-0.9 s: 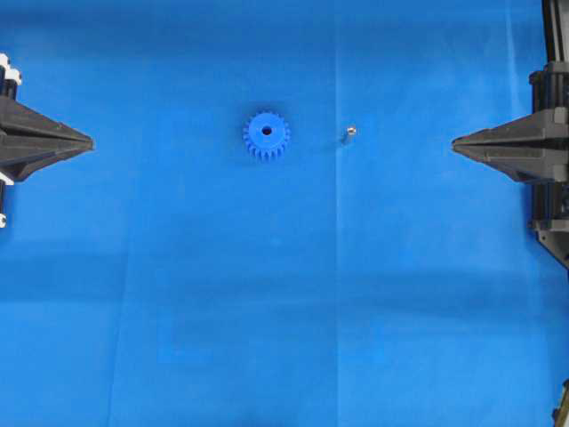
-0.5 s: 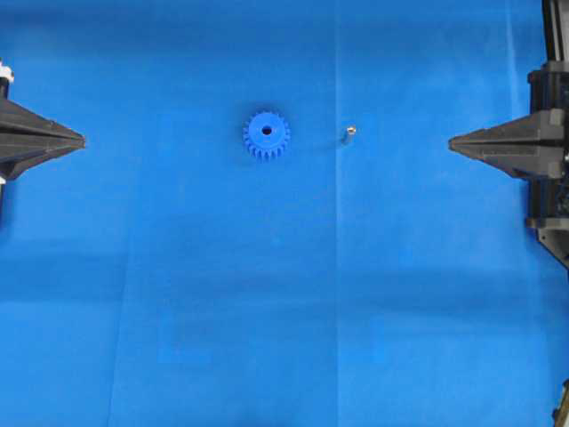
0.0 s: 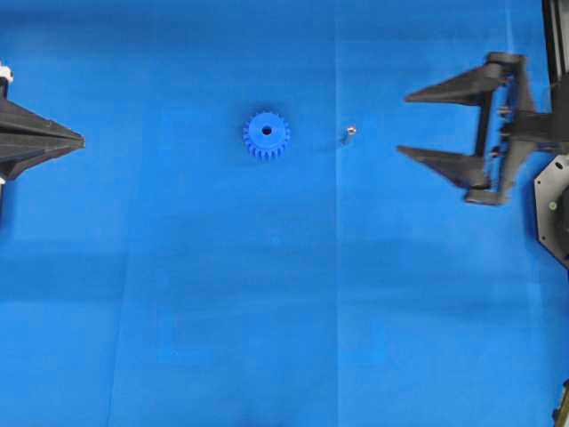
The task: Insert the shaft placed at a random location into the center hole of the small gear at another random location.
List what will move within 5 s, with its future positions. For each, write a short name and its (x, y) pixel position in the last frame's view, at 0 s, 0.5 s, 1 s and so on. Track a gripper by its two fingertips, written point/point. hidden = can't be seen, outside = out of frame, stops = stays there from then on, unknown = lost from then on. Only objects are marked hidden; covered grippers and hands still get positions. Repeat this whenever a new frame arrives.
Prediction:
small metal shaft: (350, 133) (350, 133) (350, 133) (351, 130) (353, 126) (355, 122) (354, 121) (284, 117) (274, 118) (264, 118) (262, 113)
robot's right gripper: (401, 149)/(409, 92) (355, 145)/(370, 99) (341, 143)/(359, 102) (345, 129)/(350, 117) (347, 125)/(349, 121) (353, 115)/(355, 111) (350, 115)/(352, 110) (278, 113)/(280, 109) (259, 111)/(261, 106) (257, 114)/(259, 110) (256, 95)/(257, 90)

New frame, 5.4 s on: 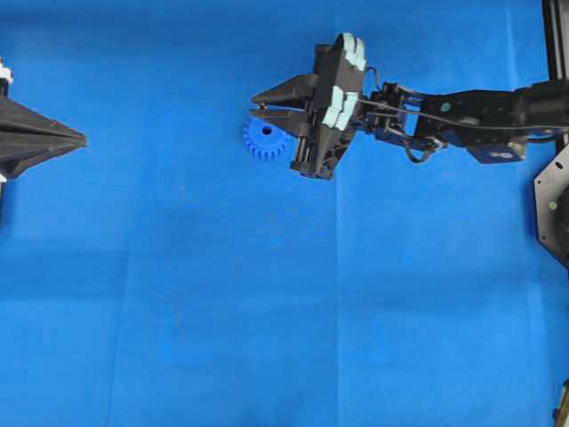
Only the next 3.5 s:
small metal shaft: (262, 108) (260, 111) (260, 100) (262, 112) (264, 121) (265, 126) stops
robot's right gripper: (254, 103)/(255, 98) (255, 109)/(257, 104) (253, 94)/(255, 89) (254, 109)/(255, 104) (255, 118)/(257, 114) (258, 122)/(259, 118) (259, 125)/(261, 120) (250, 140)/(267, 97)

